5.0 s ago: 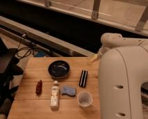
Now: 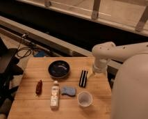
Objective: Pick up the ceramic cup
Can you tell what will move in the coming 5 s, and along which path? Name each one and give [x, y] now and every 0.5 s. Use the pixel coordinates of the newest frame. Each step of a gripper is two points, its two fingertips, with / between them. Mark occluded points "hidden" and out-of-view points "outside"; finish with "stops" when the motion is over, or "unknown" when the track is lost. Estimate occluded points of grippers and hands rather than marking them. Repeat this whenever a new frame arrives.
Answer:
robot's right gripper: [89, 78]/[105, 76] [88, 81]/[104, 79] [87, 85]/[104, 81] [88, 88]/[104, 84] [87, 90]/[104, 85] [86, 92]/[103, 87] [86, 92]/[102, 87] [89, 91]/[104, 88] [90, 91]/[104, 88] [88, 95]/[102, 91] [85, 97]/[100, 93]

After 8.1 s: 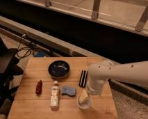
robot's right gripper: [82, 102]/[98, 96] [83, 102]/[100, 99] [84, 102]/[96, 98] [85, 100]/[94, 98] [88, 92]/[89, 92] [88, 91]/[90, 90] [85, 95]/[97, 91] [87, 96]/[98, 92] [85, 96]/[95, 92] [82, 99]/[98, 94] [84, 102]/[99, 100]

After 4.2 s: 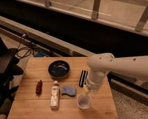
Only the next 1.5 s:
robot's right gripper: [83, 97]/[96, 92] [83, 100]/[99, 97] [84, 103]/[100, 102] [85, 103]/[94, 102]

